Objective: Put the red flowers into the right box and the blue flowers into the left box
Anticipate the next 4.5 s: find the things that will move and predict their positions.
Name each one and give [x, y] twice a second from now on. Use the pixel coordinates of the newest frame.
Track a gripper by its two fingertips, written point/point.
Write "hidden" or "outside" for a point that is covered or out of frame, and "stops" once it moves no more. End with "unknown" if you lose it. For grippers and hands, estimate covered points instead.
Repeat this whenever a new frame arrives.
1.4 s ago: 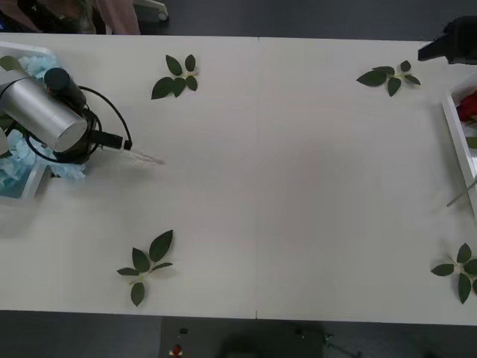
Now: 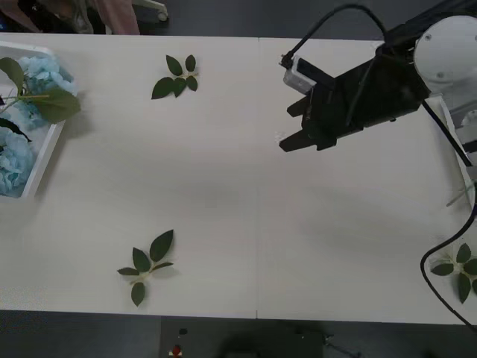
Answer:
robot's left gripper: outside outside [83, 77]/[59, 27] [167, 161]/[151, 113] [196, 164]/[179, 108] stops
robot's right gripper: [281, 143]/[288, 114] [265, 113]/[271, 84] [288, 95]/[296, 66] [299, 105]/[303, 76] [302, 111]/[306, 84] [303, 109]/[306, 83] [303, 110]/[306, 83] [305, 108]/[310, 82] [306, 106]/[309, 85] [305, 111]/[310, 80]

